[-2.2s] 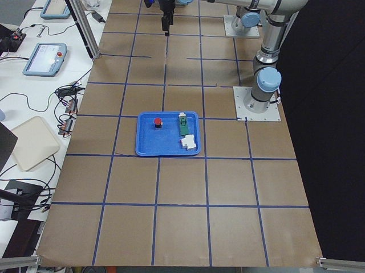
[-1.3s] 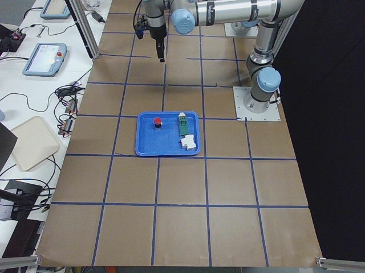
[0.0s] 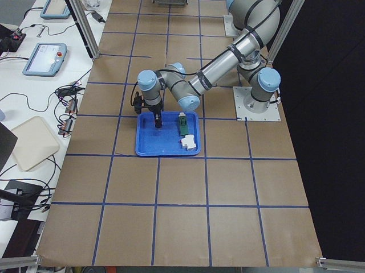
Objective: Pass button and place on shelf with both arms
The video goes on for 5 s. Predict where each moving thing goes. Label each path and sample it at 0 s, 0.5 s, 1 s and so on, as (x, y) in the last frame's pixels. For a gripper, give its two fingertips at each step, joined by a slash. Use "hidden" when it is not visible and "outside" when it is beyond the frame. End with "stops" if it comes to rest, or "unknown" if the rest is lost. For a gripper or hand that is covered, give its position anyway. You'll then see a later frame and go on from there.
red push button: (158, 123) (158, 117) (159, 110) (162, 90) hidden hidden hidden hidden hidden hidden hidden
robot's left gripper: (160, 125)/(159, 111) (160, 126)/(159, 115) (158, 122)/(158, 115) (163, 89)/(162, 82) (167, 40)/(163, 34) (173, 2)/outside outside outside outside stops

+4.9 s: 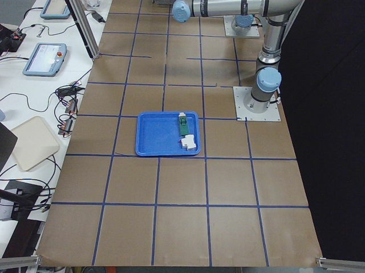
robot's left gripper: outside outside outside outside outside outside outside outside (166, 23)/(160, 8) (167, 36)/(167, 24) (168, 39)/(169, 27)

